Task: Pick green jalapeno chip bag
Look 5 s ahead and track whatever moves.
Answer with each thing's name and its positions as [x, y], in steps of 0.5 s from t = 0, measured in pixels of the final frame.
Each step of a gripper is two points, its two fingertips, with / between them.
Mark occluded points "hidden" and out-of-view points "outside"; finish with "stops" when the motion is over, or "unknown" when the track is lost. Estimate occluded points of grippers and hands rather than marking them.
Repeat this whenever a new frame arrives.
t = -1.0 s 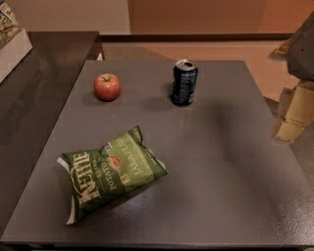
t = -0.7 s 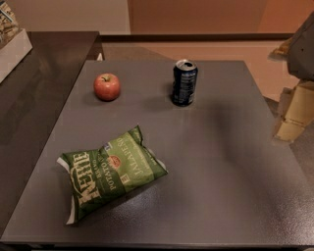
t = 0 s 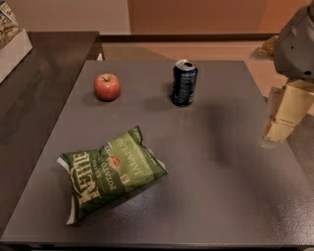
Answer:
green jalapeno chip bag: [109, 173] [109, 173] [109, 173] [109, 173] [109, 173] [109, 173] [108, 173] [106, 158] [106, 136] [107, 107] [105, 88]
robot gripper with tan fingers: [268, 146]/[252, 56] [236, 163]/[212, 65] [205, 177]/[172, 82] [180, 187]/[139, 97] [164, 192]/[124, 110] [151, 193]/[116, 126] [142, 187]/[117, 145] [135, 165]/[119, 139] [132, 139]/[121, 120] [135, 112]/[124, 92] [136, 93]/[125, 73]

